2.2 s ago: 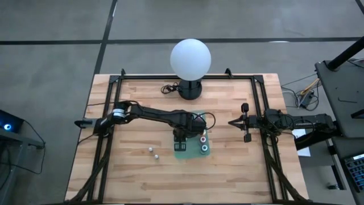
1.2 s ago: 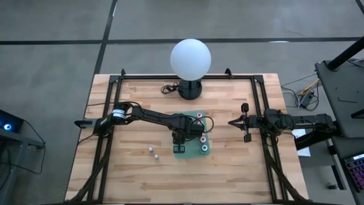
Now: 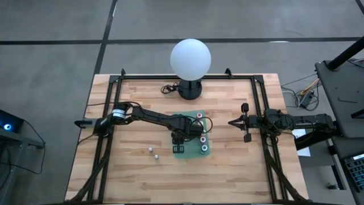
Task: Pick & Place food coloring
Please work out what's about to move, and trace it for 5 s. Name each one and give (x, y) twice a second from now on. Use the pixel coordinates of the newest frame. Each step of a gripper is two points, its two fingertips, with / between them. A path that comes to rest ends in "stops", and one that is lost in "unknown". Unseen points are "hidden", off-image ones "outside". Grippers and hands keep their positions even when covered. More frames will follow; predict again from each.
robot's left gripper: (179, 138)/(179, 140) (179, 138)/(179, 141) (179, 137)/(179, 142) (180, 136)/(180, 141) (181, 134)/(181, 139) (181, 132)/(181, 137) (176, 138)/(175, 143) (162, 142)/(161, 147) (150, 142)/(147, 147) (149, 142)/(147, 147) (154, 146)/(151, 150)

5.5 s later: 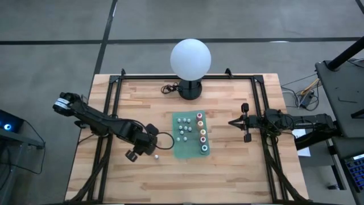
robot's left gripper: (152, 146)/(148, 150) (154, 148)/(151, 152) (154, 149)/(151, 153) (155, 149)/(152, 153) (154, 149)/(152, 152) (154, 150)/(153, 151) (162, 145)/(161, 146) (173, 142)/(172, 144) (182, 144)/(181, 146) stops

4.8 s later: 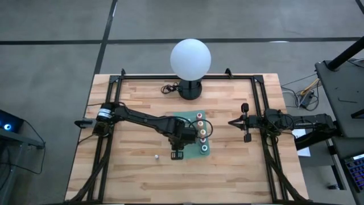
robot's left gripper: (182, 144)/(181, 146) (181, 143)/(181, 144) (182, 143)/(182, 145) (185, 144)/(184, 146) (191, 144)/(191, 146) (192, 144)/(191, 146) (192, 144)/(192, 145) (193, 143)/(192, 145) (194, 143)/(194, 145) (191, 143)/(191, 145) (191, 144)/(191, 146)

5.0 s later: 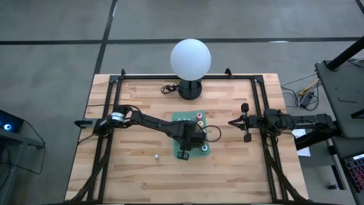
robot's left gripper: (191, 144)/(191, 146) (191, 144)/(191, 146) (191, 144)/(191, 146) (191, 144)/(190, 147) (191, 143)/(190, 147) (191, 142)/(190, 146) (191, 140)/(190, 144) (181, 138)/(180, 142) (166, 137)/(166, 137) (151, 141)/(151, 141) (145, 149)/(145, 149)

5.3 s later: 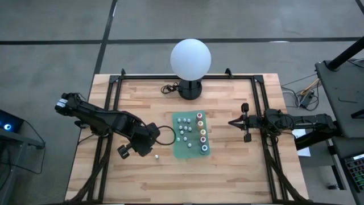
robot's left gripper: (146, 149)/(146, 149) (152, 151)/(152, 151) (159, 154)/(159, 154) (160, 157)/(160, 157) (159, 157)/(159, 157) (161, 153)/(158, 156) (161, 152)/(157, 157) (161, 152)/(157, 157) (161, 153)/(158, 158) (160, 156)/(156, 161) (161, 157)/(158, 162)

